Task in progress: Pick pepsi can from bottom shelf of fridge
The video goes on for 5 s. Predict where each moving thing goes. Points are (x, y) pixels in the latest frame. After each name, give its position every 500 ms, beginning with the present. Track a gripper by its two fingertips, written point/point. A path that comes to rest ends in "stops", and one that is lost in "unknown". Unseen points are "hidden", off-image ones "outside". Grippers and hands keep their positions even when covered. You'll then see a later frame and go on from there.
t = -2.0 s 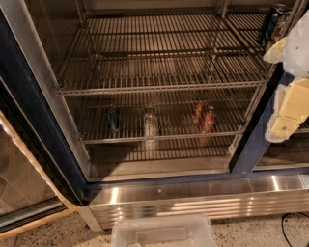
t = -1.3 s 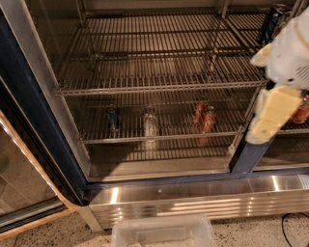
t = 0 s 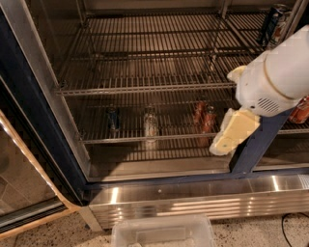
robot gripper: (213, 151)/(228, 76) (196, 161)/(218, 87) (192, 158)/(217, 85) (176, 173)/(202, 102) (154, 183)/(185, 118) (150, 176)/(183, 113) (143, 179)/(175, 117) (123, 188)/(158, 133) (116, 191)/(152, 138) (111, 197)/(148, 147) (103, 200)/(142, 151)

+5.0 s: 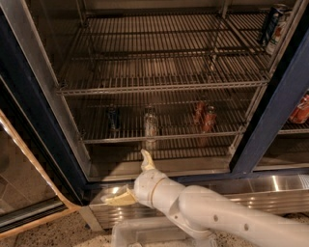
robot gripper: (103, 200)/(142, 151) (103, 196)/(144, 151) (97, 196)/(140, 153) (92, 195)/(136, 155) (93, 188)/(138, 154) (94, 180)/(139, 153) (95, 172)/(140, 149) (96, 164)/(139, 141) (102, 154)/(144, 137) (102, 151)/(144, 133) (104, 142)/(144, 125)

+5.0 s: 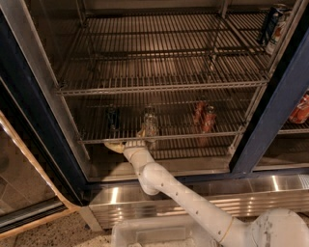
blue Pepsi can: (113, 118) (113, 118) (113, 118) (113, 118) (113, 118) (113, 118) (113, 118) (112, 117) (111, 115) (109, 114) (106, 113)
robot gripper: (104, 142)/(144, 125) (103, 133)/(143, 119) (101, 128)/(140, 113) (98, 123)/(136, 109) (95, 121)/(132, 108) (95, 118)/(128, 108) (101, 114)/(121, 109) (101, 113)/(120, 109) (100, 112)/(119, 108) (99, 112)/(118, 107) (96, 112)/(116, 107)

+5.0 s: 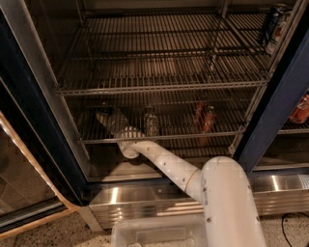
blue Pepsi can: (106, 113) (106, 113) (105, 113) (105, 113) (105, 112) (107, 111) (108, 111) (108, 112) (108, 115) (108, 117) (106, 119)
robot gripper: (96, 112)/(116, 107) (93, 114)/(120, 107) (90, 115)/(124, 106) (90, 115)/(124, 106) (95, 110)/(117, 106) (97, 110)/(116, 106) (98, 110)/(117, 106) (98, 110)/(117, 106) (98, 112)/(117, 109) (98, 115)/(116, 110) (95, 117)/(114, 112)

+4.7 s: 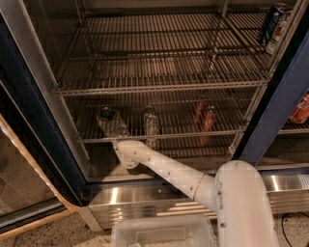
blue Pepsi can: (108, 117) (105, 120) (100, 124) (96, 129) (96, 131) (96, 138) (97, 142) (97, 144) (99, 151) (95, 160) (92, 168)
robot gripper: (98, 115)/(116, 110) (94, 118)/(113, 113) (89, 124)/(109, 117) (85, 129)/(105, 121) (84, 132)/(106, 123) (84, 139)/(106, 130) (84, 143)/(106, 134) (84, 145)/(108, 137) (87, 151)/(111, 144) (83, 159)/(105, 150) (79, 168)/(101, 158)

